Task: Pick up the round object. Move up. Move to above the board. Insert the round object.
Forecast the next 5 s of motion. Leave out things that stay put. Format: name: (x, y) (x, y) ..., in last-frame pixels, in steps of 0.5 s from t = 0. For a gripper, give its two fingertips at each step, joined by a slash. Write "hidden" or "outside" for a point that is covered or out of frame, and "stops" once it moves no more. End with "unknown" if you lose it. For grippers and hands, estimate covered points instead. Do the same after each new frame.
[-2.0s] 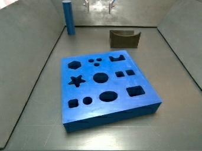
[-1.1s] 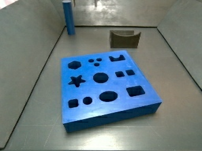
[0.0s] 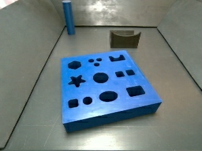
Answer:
gripper: outside (79, 1)/(61, 2) (77, 9)/(60, 9) (75, 11)/(58, 11) (71, 11)/(63, 11) (72, 11)/(64, 11) (72, 10)/(64, 10) (72, 12)/(64, 12) stops

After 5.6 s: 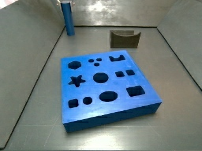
blue cylinder peg: (68, 19) (69, 19) (74, 11) (76, 10) (78, 8) (81, 8) (89, 9) (93, 12) (98, 16) (104, 26) (102, 35)
gripper: (72, 12)/(64, 12) (73, 11)/(65, 12) outside outside outside outside outside outside outside outside (115, 18)/(96, 19)

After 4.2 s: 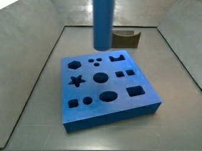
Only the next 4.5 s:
blue cylinder peg: (103, 21) (105, 29) (101, 39) (98, 42) (96, 45) (95, 48) (98, 52) (101, 55) (100, 61) (100, 66)
gripper: outside (116, 10)/(97, 11) (110, 26)/(93, 28) (105, 33)/(88, 34) (104, 34)/(88, 34) (104, 41)/(88, 41) (107, 45)/(91, 43) (110, 48)/(95, 46) (107, 55)/(93, 52) (109, 61)/(95, 58)

